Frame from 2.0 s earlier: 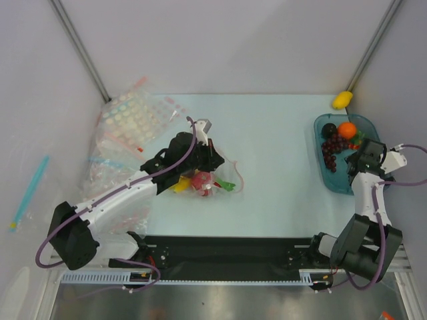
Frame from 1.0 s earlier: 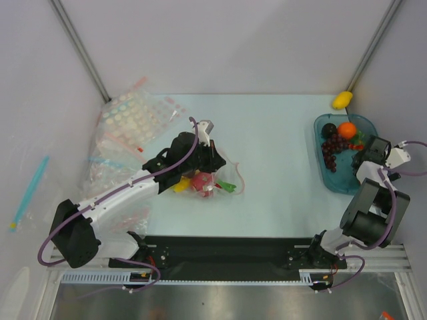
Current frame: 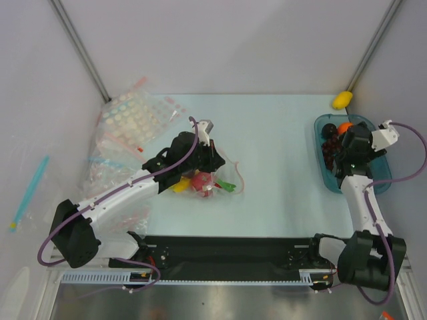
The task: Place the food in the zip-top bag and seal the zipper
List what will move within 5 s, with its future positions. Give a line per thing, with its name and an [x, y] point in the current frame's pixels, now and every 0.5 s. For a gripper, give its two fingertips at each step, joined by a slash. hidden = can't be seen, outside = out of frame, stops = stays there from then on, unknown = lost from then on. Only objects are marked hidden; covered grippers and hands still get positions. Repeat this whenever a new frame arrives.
clear zip-top bag with pink zipper: [207, 175] [205, 175] [202, 175] [201, 175] [201, 175] [201, 175] [200, 175] [200, 176] [203, 177] [210, 180] [218, 185]
small orange toy pumpkin: hidden [274, 138] [239, 162] [220, 177] [217, 182] [217, 183] [216, 184] [217, 184] [218, 184] hidden hidden
pink toy dragon fruit: [205, 183] [204, 183] [202, 182] [204, 184] [206, 186] [207, 187] [207, 187] [207, 188] [208, 188] [213, 189] [223, 190]
yellow toy banana: [183, 183] [181, 183] [178, 184] [180, 183] [182, 182] [183, 182] [183, 183] [183, 183] [184, 183] [188, 183] [196, 184]
robot's left gripper: [224, 161]/[224, 161] [223, 161]/[223, 161] [216, 160]/[216, 160] [215, 160]/[215, 160] [220, 164]/[220, 164] [217, 162]/[217, 162] [216, 162]/[216, 162] [216, 163]/[216, 163] [219, 165]/[219, 165] [214, 161]/[232, 167] [217, 156]/[229, 167]
robot's right gripper: [352, 134]/[363, 150] [294, 130]/[309, 137] [231, 170]/[243, 160] [219, 181]/[229, 168] [209, 188]/[224, 170] [213, 190]/[223, 174] [211, 178]/[212, 177] [213, 185]/[220, 174] [207, 197]/[212, 185] [217, 188]/[217, 188] [231, 177]/[231, 177]

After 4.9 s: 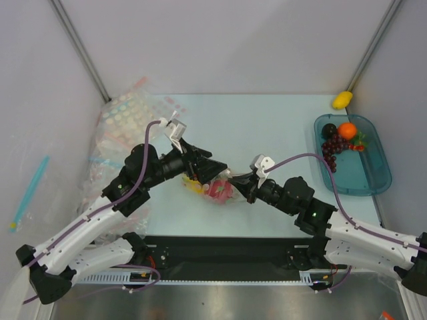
clear zip-top bag with pink zipper: [215, 185] [225, 185] [227, 186] [228, 186] [229, 186] [229, 188] stops
small orange toy pumpkin: hidden hidden hidden hidden hidden [258, 182] [258, 185] [258, 187] [259, 189] stops
pink toy dragon fruit: [220, 190] [229, 190] [230, 192] [232, 192] [233, 193] [233, 195] stops
yellow toy banana: [195, 183] [200, 185] [202, 187] [203, 188] [205, 189] [205, 190] stops
robot's left gripper: [212, 154]/[227, 165] [227, 160]/[236, 171] [237, 167]/[241, 175] [239, 169]/[243, 176] [241, 171]/[241, 171] [240, 174]/[240, 174] [242, 179]/[242, 179] [241, 180]/[241, 180] [240, 173]/[245, 182] [243, 174]/[247, 182] [245, 179]/[245, 179]
robot's right gripper: [229, 178]/[229, 178] [240, 174]/[240, 174] [242, 175]/[242, 175] [244, 174]/[244, 174] [243, 175]/[244, 174] [246, 177]/[254, 166] [241, 179]/[249, 167] [242, 176]/[247, 170] [245, 174]/[245, 174] stops

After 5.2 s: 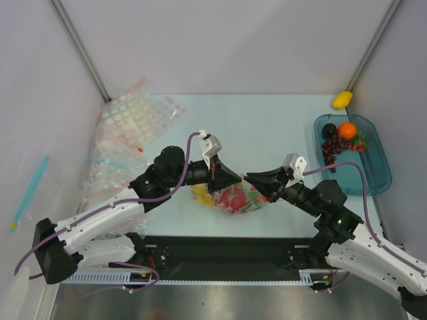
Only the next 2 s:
clear zip-top bag with pink zipper: [229, 193] [219, 192] [211, 183] [225, 201] [251, 221]
small orange toy pumpkin: [259, 192] [248, 191] [230, 182] [243, 190] [276, 219]
pink toy dragon fruit: [234, 199] [224, 203] [214, 192] [230, 205] [250, 224]
yellow toy banana: [204, 194] [196, 199] [195, 191] [212, 206] [228, 198]
dark purple toy fruit: [217, 189] [210, 190] [205, 179] [214, 192] [236, 202]
robot's left gripper: [241, 178]/[241, 178] [216, 165]/[216, 165] [164, 154]/[164, 154] [167, 150]/[168, 150] [178, 150]/[190, 150]
robot's right gripper: [246, 174]/[246, 174] [245, 175]/[245, 175] [247, 174]/[247, 174] [252, 170]/[252, 170] [263, 154]/[286, 150]

